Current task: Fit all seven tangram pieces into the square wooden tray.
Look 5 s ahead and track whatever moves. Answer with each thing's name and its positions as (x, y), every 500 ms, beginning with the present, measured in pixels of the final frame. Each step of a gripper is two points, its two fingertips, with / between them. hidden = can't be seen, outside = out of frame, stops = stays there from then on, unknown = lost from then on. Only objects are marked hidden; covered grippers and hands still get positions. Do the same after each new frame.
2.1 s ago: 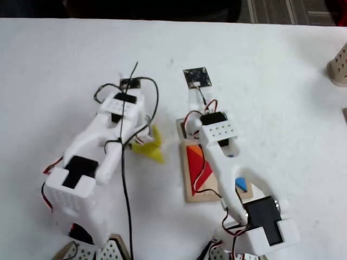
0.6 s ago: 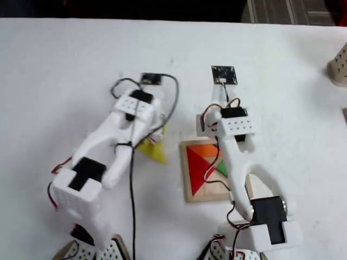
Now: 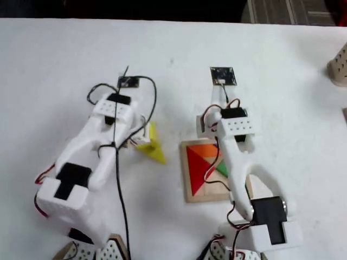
large yellow triangle: (149, 146) (151, 148) (159, 144) (160, 142) (160, 142) (160, 142) (160, 141) (161, 127) (162, 121) stops
small yellow triangle: (152, 136) (159, 139) (163, 133) (164, 133) (165, 133) (166, 135) (168, 136) (170, 124) (173, 118) (170, 120) (169, 121)
left gripper: (143, 141)/(131, 139) (152, 141)/(139, 139) (158, 137)/(148, 133) (159, 137)/(148, 132) (159, 135)/(148, 131) (161, 134)/(150, 129) (163, 134)/(152, 128) (164, 128)/(153, 120) (165, 120)/(154, 114) (163, 119)/(154, 111) (162, 119)/(153, 111)
right gripper: (216, 135)/(223, 135) (216, 135)/(223, 135) (216, 136)/(223, 136) (216, 137)/(223, 137) (219, 142)/(226, 142) (224, 152)/(231, 152) (229, 161)/(236, 161) (229, 162)/(236, 162) (229, 162)/(236, 162) (228, 163)/(235, 162) (226, 164)/(234, 163)

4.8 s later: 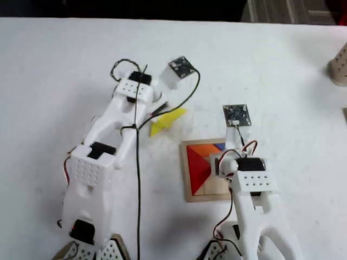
large yellow triangle: (163, 121) (163, 121) (167, 115) (170, 113) (172, 110) (176, 104) (175, 106) (170, 116) (155, 139) (146, 153) (146, 154)
small yellow triangle: (169, 121) (170, 120) (174, 116) (176, 113) (178, 109) (181, 105) (178, 106) (176, 115) (160, 133) (150, 145) (152, 147)
left gripper: (163, 119)/(153, 110) (162, 120)/(153, 111) (171, 118)/(163, 109) (174, 114)/(165, 107) (176, 109)/(166, 105) (179, 103)/(169, 101) (179, 105)/(168, 105) (176, 113)/(165, 113) (160, 130)/(149, 128) (148, 144)/(137, 139) (146, 147)/(136, 142)
right gripper: (228, 163)/(235, 162) (225, 164)/(232, 164) (225, 164)/(232, 164) (225, 164)/(232, 164) (225, 164)/(232, 164) (224, 164)/(231, 164) (223, 165)/(230, 164) (222, 166)/(229, 165) (221, 166)/(228, 165) stops

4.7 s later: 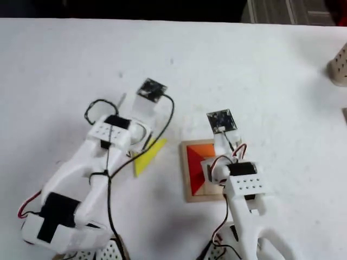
large yellow triangle: (146, 154) (146, 154) (146, 155) (147, 155) (151, 155) (157, 159) (166, 171) (176, 181) (180, 184) (182, 186) (184, 190)
small yellow triangle: (150, 146) (152, 147) (155, 149) (157, 148) (158, 147) (162, 150) (170, 161) (179, 171) (182, 173) (184, 175) (186, 179)
square wooden tray: (215, 170) (215, 170) (215, 170) (215, 170) (215, 170) (215, 170) (215, 170) (219, 170) (221, 171) (223, 171) (224, 172)
large red triangle: (198, 169) (198, 169) (198, 169) (198, 169) (198, 169) (198, 169) (198, 169) (202, 169) (205, 169) (206, 170) (208, 170)
orange parallelogram: (205, 150) (205, 150) (205, 150) (205, 150) (205, 150) (205, 150) (205, 150) (211, 150) (214, 150) (215, 151) (217, 152)
purple triangle: (231, 150) (231, 150) (231, 150) (231, 150) (231, 150) (231, 150) (231, 150) (236, 151) (239, 152) (241, 153) (242, 153)
green square: (228, 167) (228, 167) (228, 167) (228, 167) (228, 167) (228, 167) (228, 167) (232, 168) (235, 169) (237, 170) (238, 171)
small blue triangle: (240, 181) (240, 181) (240, 181) (240, 181) (240, 181) (240, 181) (240, 181) (244, 182) (245, 183) (247, 184) (248, 185)
left gripper: (146, 147)/(136, 141) (147, 148)/(136, 142) (147, 149)/(136, 142) (149, 149)/(138, 143) (152, 148)/(141, 143) (159, 152)/(148, 147) (169, 164)/(159, 157) (179, 174)/(170, 166) (182, 176)/(174, 168) (184, 178)/(175, 170) (187, 182)/(179, 173)

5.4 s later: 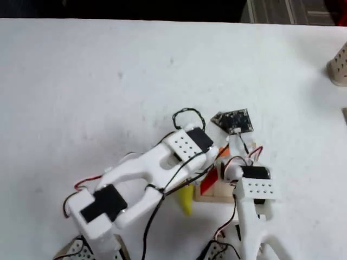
large yellow triangle: (185, 193) (185, 198) (184, 203) (184, 209) (184, 209) (184, 209) (184, 209) (178, 204) (154, 187) (144, 180) (142, 180)
small yellow triangle: (188, 182) (187, 185) (187, 187) (187, 190) (187, 191) (187, 191) (187, 191) (182, 189) (160, 176) (151, 170) (151, 169)
left gripper: (189, 184)/(182, 175) (189, 190)/(181, 181) (189, 195)/(181, 187) (189, 200)/(181, 192) (188, 211)/(184, 201) (189, 211)/(185, 201) (189, 210)/(184, 200) (185, 206)/(179, 197) (162, 182)/(153, 175) (134, 171)/(123, 166) (134, 171)/(123, 167)
right gripper: (230, 167)/(237, 166) (249, 169)/(256, 170) (269, 172)/(276, 174) (288, 174)/(295, 178) (288, 174)/(295, 178) (288, 174)/(295, 178) (288, 174)/(294, 177) (287, 174)/(294, 177) (286, 173)/(293, 176) (285, 172)/(291, 175) (283, 172)/(289, 174)

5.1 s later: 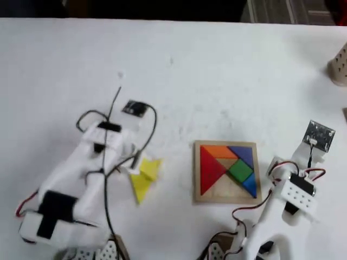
large yellow triangle: (142, 180) (144, 181) (149, 181) (151, 179) (154, 175) (163, 176) (175, 186) (185, 199) (190, 208) (192, 216) (194, 220)
small yellow triangle: (151, 169) (158, 170) (160, 170) (160, 168) (162, 165) (170, 166) (183, 176) (193, 189) (197, 198) (200, 207) (202, 211)
square wooden tray: (227, 172) (227, 172) (227, 172) (227, 172) (227, 172) (227, 172) (231, 173) (236, 175) stops
large red triangle: (210, 170) (210, 170) (210, 170) (210, 170) (210, 170) (210, 170) (214, 173) (220, 177) stops
orange parallelogram: (219, 152) (219, 152) (219, 152) (219, 152) (219, 152) (219, 152) (222, 153) (225, 156) stops
purple triangle: (244, 154) (244, 154) (244, 154) (244, 154) (244, 154) (244, 154) (247, 154) (250, 154) stops
green square: (240, 171) (240, 171) (240, 171) (240, 171) (240, 171) (240, 171) (244, 171) (249, 172) stops
small blue triangle: (250, 185) (250, 185) (250, 185) (250, 185) (250, 185) (250, 185) (255, 185) (262, 184) stops
left gripper: (135, 172)/(124, 167) (145, 174)/(134, 170) (152, 175)/(141, 170) (153, 173)/(143, 168) (157, 169)/(147, 165) (166, 170)/(157, 165) (179, 181)/(171, 175) (190, 193)/(183, 186) (195, 203)/(190, 195) (198, 211)/(194, 203) (200, 216)/(196, 208)

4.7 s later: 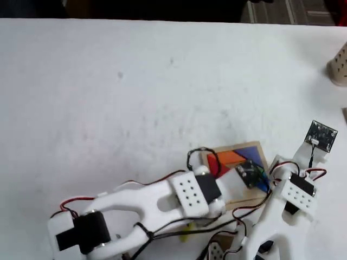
large yellow triangle: (193, 219) (195, 220) (191, 196) (182, 173) (147, 157) (99, 149) (82, 148) (88, 148) (136, 141) (209, 124) (225, 128)
small yellow triangle: (201, 210) (203, 211) (199, 188) (190, 167) (155, 150) (104, 142) (86, 141) (91, 140) (137, 130) (206, 106) (222, 114)
square wooden tray: (239, 176) (239, 176) (239, 176) (239, 176) (239, 176) (237, 175) (230, 161) (224, 145) (223, 142) stops
large red triangle: (222, 178) (222, 178) (222, 178) (222, 178) (222, 178) (220, 177) (213, 159) (208, 141) stops
orange parallelogram: (227, 158) (227, 158) (227, 158) (227, 158) (227, 158) (225, 156) (221, 141) (219, 125) (220, 122) stops
purple triangle: (251, 154) (251, 154) (251, 154) (251, 154) (251, 154) (250, 153) (247, 142) (243, 129) (242, 127) stops
green square: (251, 172) (251, 172) (251, 172) (251, 172) (251, 172) (250, 171) (244, 158) (238, 145) stops
small blue triangle: (264, 184) (264, 184) (264, 184) (264, 184) (264, 184) (262, 183) (254, 171) (247, 158) (246, 155) stops
left gripper: (200, 214)/(195, 206) (201, 218)/(197, 210) (197, 194)/(192, 186) (189, 171)/(182, 165) (152, 153)/(144, 149) (102, 145)/(94, 145) (85, 144)/(77, 145) (90, 144)/(82, 145) (138, 137)/(130, 137) (210, 120)/(204, 117) (227, 124)/(221, 121)
right gripper: (284, 172)/(290, 174) (284, 172)/(290, 174) (297, 178)/(303, 180) (303, 185)/(309, 187) (282, 195)/(289, 196) (265, 199)/(272, 198) (243, 187)/(249, 186) (236, 169)/(243, 167) (265, 166)/(272, 165) (288, 177)/(295, 177) (289, 179)/(296, 179)

